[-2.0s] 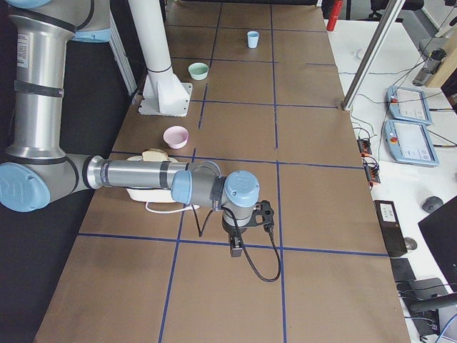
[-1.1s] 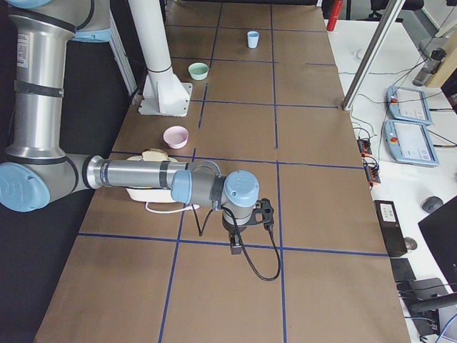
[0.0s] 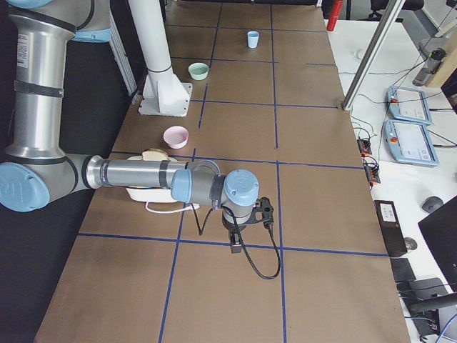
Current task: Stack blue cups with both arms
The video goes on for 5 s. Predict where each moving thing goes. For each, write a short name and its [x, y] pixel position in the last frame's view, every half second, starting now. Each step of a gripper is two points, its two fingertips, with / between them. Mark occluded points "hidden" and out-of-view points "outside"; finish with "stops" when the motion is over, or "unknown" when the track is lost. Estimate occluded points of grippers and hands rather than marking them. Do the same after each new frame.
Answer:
light blue cup: [253, 39] [253, 39] [253, 39] [257, 40] [261, 42] [264, 49] [262, 73] [254, 86] [246, 95] stops
robot's left gripper: [253, 8]/[251, 13] [254, 27]/[254, 33] [252, 34]/[253, 40] [252, 40]/[252, 43] [253, 42]/[253, 42] [265, 47]/[265, 47] [263, 70]/[263, 71] [250, 91]/[250, 91] [245, 93]/[245, 95] [250, 70]/[250, 78] [260, 33]/[258, 42]
robot's right gripper: [230, 221]/[234, 247] [230, 221]/[233, 247] [230, 221]/[233, 247] [230, 221]/[233, 247] [230, 221]/[233, 247] [230, 220]/[232, 246] [230, 219]/[233, 245] [230, 219]/[233, 245] [230, 219]/[233, 245] [234, 218]/[239, 244] [239, 215]/[245, 240]

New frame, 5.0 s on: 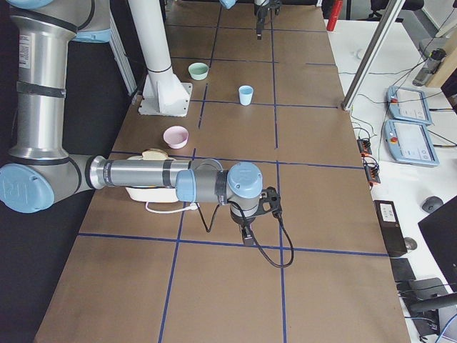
light blue cup: hidden hidden [238, 190] [238, 190] [238, 190] [238, 190] [238, 189] [240, 179] [256, 129] [255, 94] [252, 80]
robot's left gripper: [261, 32]/[259, 41] [270, 1]/[266, 9] outside outside stops
robot's right gripper: [240, 215]/[246, 240] [248, 198]/[252, 221] [247, 179]/[247, 201] [239, 181]/[239, 201] [238, 189]/[239, 208] [234, 192]/[236, 210] [237, 193]/[238, 202] [240, 187]/[240, 187] [254, 137]/[254, 137] [252, 93]/[252, 93] [250, 83]/[250, 83]

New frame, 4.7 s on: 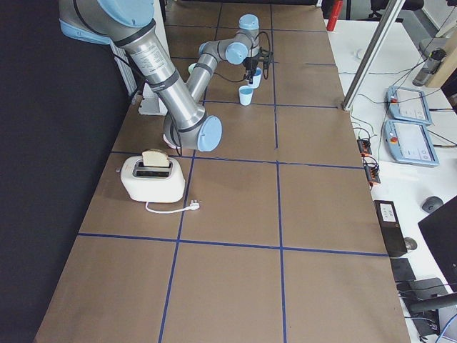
light blue cup: [254, 78] [251, 82] [247, 87] [246, 93] stops
robot's right gripper: [251, 84]/[251, 84] [249, 85]/[248, 85] [245, 86]/[245, 87] [245, 81]/[240, 90] [255, 88]/[252, 101] [274, 124]/[276, 140] [259, 175]/[266, 195] [226, 209]/[231, 233] [220, 213]/[223, 238] stops

